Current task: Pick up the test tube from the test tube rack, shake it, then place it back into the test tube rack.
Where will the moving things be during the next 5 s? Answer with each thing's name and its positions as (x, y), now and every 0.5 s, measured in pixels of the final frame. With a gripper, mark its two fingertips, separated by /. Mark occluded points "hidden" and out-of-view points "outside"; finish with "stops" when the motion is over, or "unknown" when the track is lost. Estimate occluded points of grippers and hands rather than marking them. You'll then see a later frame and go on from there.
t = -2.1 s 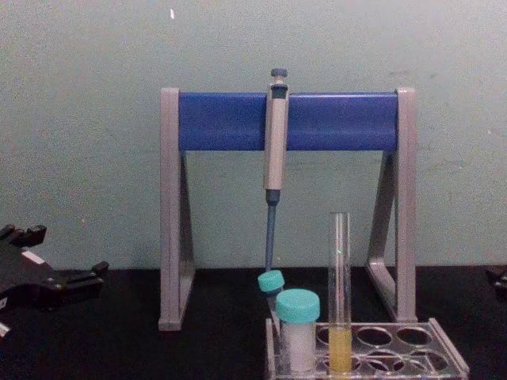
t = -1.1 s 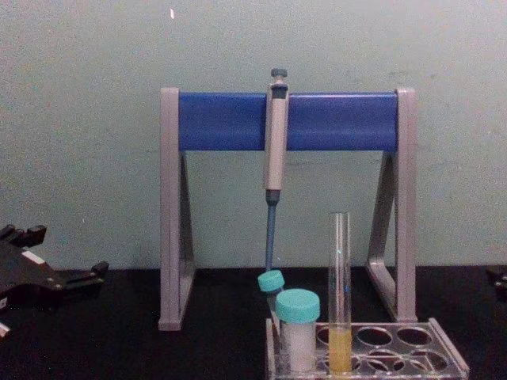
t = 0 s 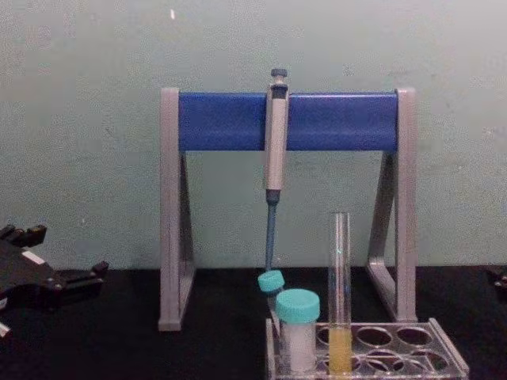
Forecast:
robot's right gripper: (493, 272)/outside (493, 272)/outside (467, 275)/outside (397, 284)/(452, 259) (335, 291)/(387, 270) (316, 284)/(368, 265) (311, 278)/(362, 259) (312, 276)/(361, 258) (324, 272)/(350, 262) (333, 269)/(345, 265) (332, 265)/(344, 260)

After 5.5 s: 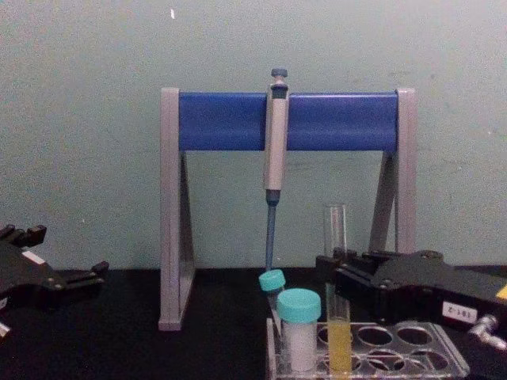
glass test tube with yellow liquid: (338, 299) (342, 260) (346, 221) (350, 194) (353, 187) (380, 191) (375, 201) (353, 186) (374, 179) (388, 197) (384, 198)
robot's right gripper: (322, 264)/(335, 257) (325, 251)/(338, 244) (335, 183)/(348, 178) (335, 146)/(348, 141) (340, 146)/(354, 141) (376, 143)/(389, 138) (359, 161)/(372, 156) (339, 138)/(352, 134) (361, 137)/(375, 133) (380, 156)/(394, 150) (352, 158)/(365, 154)

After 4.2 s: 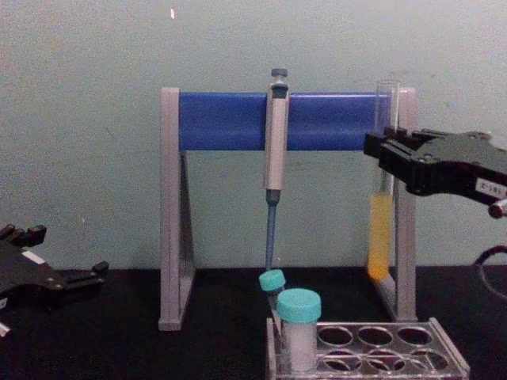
glass test tube with yellow liquid: (383, 180) (391, 209) (380, 190) (370, 172) (390, 185) (380, 201) (363, 206) (367, 193) (370, 180) (373, 174) (374, 178)
robot's right gripper: (371, 140)/(385, 135) (375, 164)/(389, 158) (346, 143)/(359, 140) (361, 130)/(375, 127) (379, 133)/(393, 129) (376, 173)/(389, 167) (344, 150)/(357, 146) (362, 132)/(376, 129) stops

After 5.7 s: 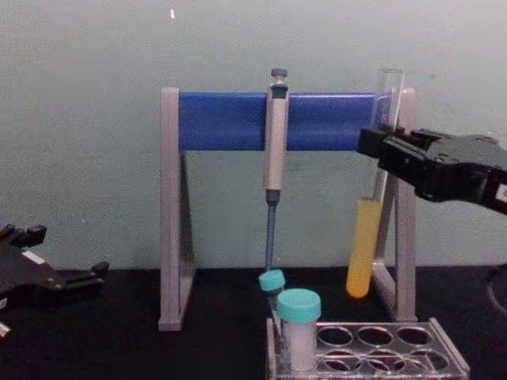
glass test tube with yellow liquid: (375, 183) (368, 223) (365, 249) (357, 257) (354, 277) (351, 295) (350, 306) (351, 310) (350, 310) (346, 309) (339, 307)
robot's right gripper: (366, 136)/(379, 132) (357, 174)/(369, 168) (353, 199)/(365, 192) (346, 208)/(358, 201) (342, 234)/(354, 227) (339, 257)/(351, 250) (340, 273)/(352, 265) (340, 280)/(351, 272) (339, 280)/(351, 272) (329, 285)/(356, 267) (319, 293)/(366, 261)

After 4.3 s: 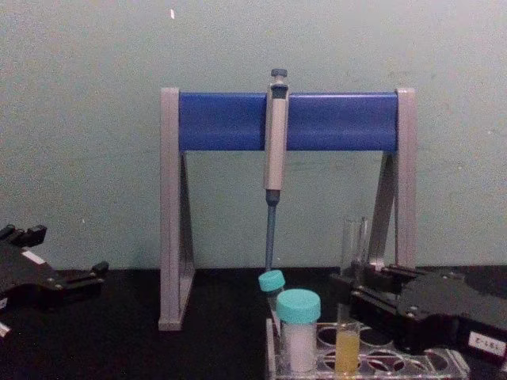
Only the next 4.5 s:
glass test tube with yellow liquid: (349, 310) (342, 307) stops
robot's right gripper: (336, 282)/(353, 271) (322, 289)/(362, 263) (319, 293)/(367, 260) (330, 230)/(381, 201) (437, 159)/(505, 137) (466, 272)/outside (461, 323)/outside stops

